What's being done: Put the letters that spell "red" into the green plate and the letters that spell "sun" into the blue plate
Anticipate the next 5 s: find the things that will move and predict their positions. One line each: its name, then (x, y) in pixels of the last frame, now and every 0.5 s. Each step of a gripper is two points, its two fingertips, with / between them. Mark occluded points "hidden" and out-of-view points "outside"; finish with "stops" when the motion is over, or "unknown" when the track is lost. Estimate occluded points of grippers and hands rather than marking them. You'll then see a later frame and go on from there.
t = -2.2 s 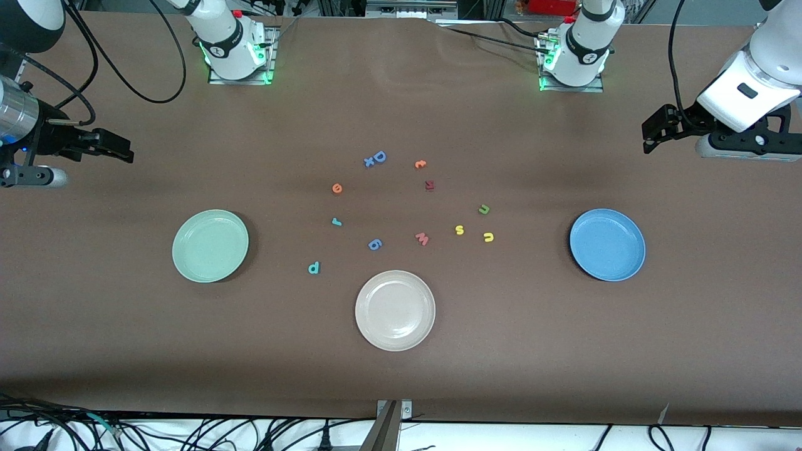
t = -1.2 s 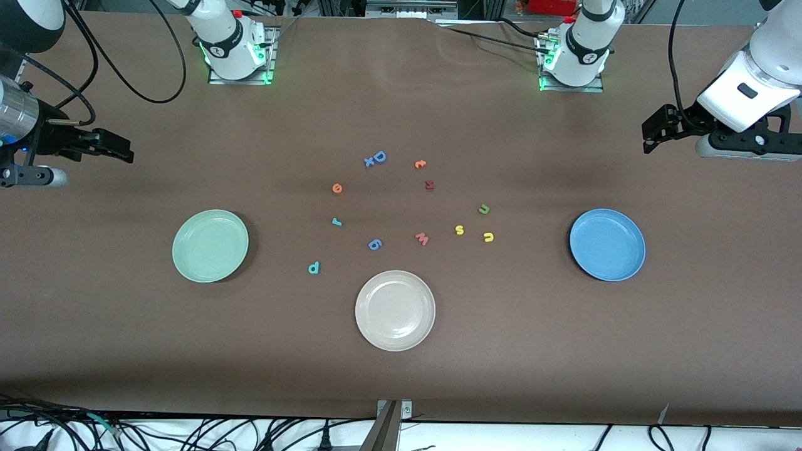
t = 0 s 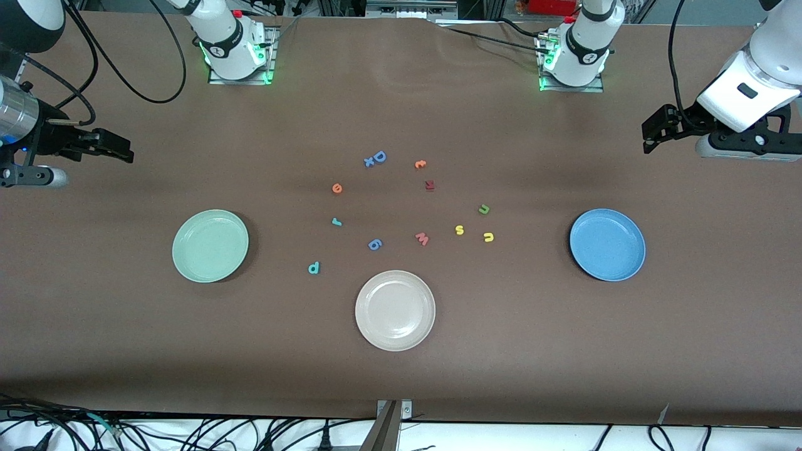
robot's left gripper: (646, 149)/(698, 152) (646, 149)/(698, 152) (646, 149)/(698, 152) (619, 168)/(666, 174) (555, 192)/(596, 202) (509, 214)/(546, 224) (477, 220)/(512, 227) (472, 235)/(504, 241) stops
robot's right gripper: (83, 157)/(130, 159) (87, 157)/(133, 158) (115, 167)/(159, 167) (162, 184)/(205, 186) (229, 201)/(266, 206) (288, 192)/(321, 199) (308, 189)/(338, 198) (319, 189)/(347, 200) (322, 188)/(347, 197) (330, 189)/(346, 195) (333, 190)/(344, 194)

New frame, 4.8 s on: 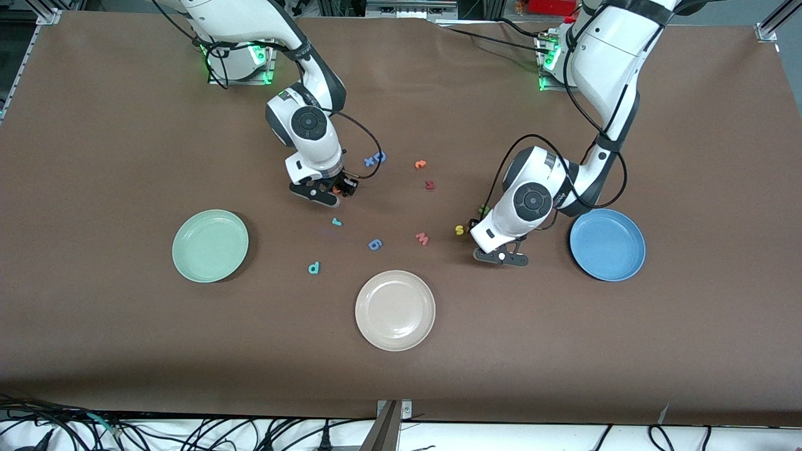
orange letter e: (337, 189) (337, 189) hidden hidden hidden hidden (202, 243) hidden hidden (202, 243) (202, 243)
robot's left gripper: (474, 233)/(501, 238) (476, 234)/(498, 238) (477, 234)/(497, 238) (483, 237)/(492, 238) (521, 243)/(532, 244) (587, 256)/(598, 258) (594, 253)/(604, 254) (583, 250)/(608, 254) (542, 233)/(577, 243) (483, 205)/(516, 214) (470, 199)/(501, 207)
robot's right gripper: (331, 190)/(345, 195) (335, 191)/(343, 194) (333, 191)/(342, 194) (296, 203)/(306, 206) (226, 216)/(237, 218) (183, 233)/(194, 234) (189, 239)/(220, 241) (223, 244)/(258, 249) (263, 258)/(295, 267) (287, 265)/(317, 277) (299, 265)/(326, 275)

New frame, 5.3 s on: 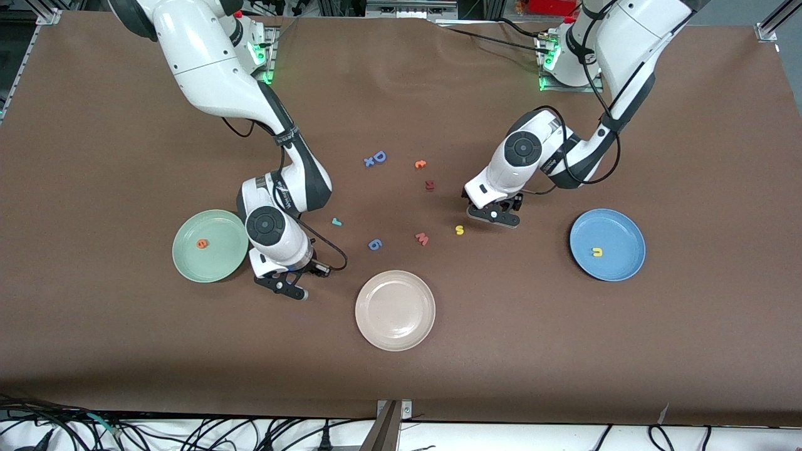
robot's left gripper: (470, 200)/(501, 208) (467, 202)/(497, 211) (472, 205)/(491, 211) (479, 209)/(488, 211) (510, 213)/(520, 215) (584, 231)/(594, 235) (586, 232)/(595, 235) (581, 228)/(602, 236) (553, 221)/(584, 237) (502, 210)/(535, 222) (457, 215)/(488, 223)
robot's right gripper: (307, 269)/(319, 274) (308, 269)/(317, 273) (283, 272)/(293, 275) (228, 261)/(239, 263) (215, 245)/(225, 246) (207, 239)/(226, 240) (221, 236)/(254, 241) (281, 233)/(311, 244) (309, 223)/(338, 236) (320, 222)/(347, 235) (326, 221)/(350, 233)

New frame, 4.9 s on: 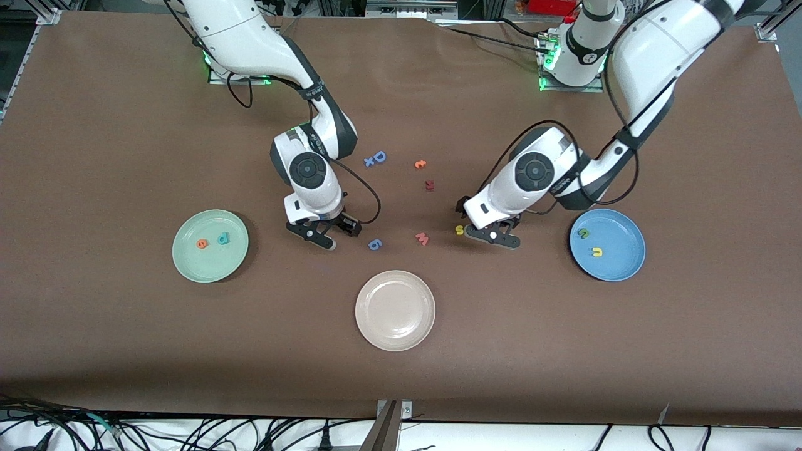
yellow letter s: (459, 229) hidden hidden hidden hidden hidden hidden hidden hidden (609, 234) (609, 234)
robot's left gripper: (464, 214)/(496, 223) (448, 221)/(479, 228) (447, 230)/(477, 236) (447, 230)/(474, 235) (450, 230)/(467, 233) (457, 229)/(466, 231) (486, 231)/(494, 232) (559, 247)/(568, 250) (605, 242)/(613, 246) (602, 233)/(621, 241) (619, 218)/(655, 234)
robot's right gripper: (325, 221)/(351, 233) (329, 223)/(348, 232) (331, 222)/(345, 229) (332, 221)/(341, 226) (313, 225)/(322, 229) (251, 233)/(262, 236) (200, 232)/(212, 233) (177, 231)/(210, 235) (174, 236)/(211, 241) stops

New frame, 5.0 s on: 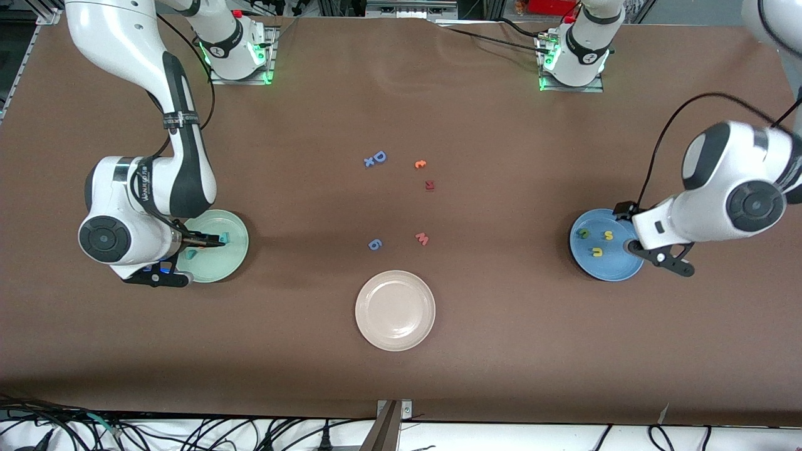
robot's left gripper: (620, 216)/(657, 233) (645, 194)/(693, 213) (657, 191)/(709, 208) (647, 174)/(699, 182) (635, 160)/(685, 165) (639, 155)/(688, 160) stops
robot's right gripper: (171, 235)/(209, 239) (165, 232)/(204, 237) (158, 218)/(198, 224) (160, 212)/(200, 216) (148, 187)/(188, 188) (118, 152)/(162, 154) (110, 148)/(156, 150) (101, 153)/(147, 156) (90, 154)/(136, 156) stops

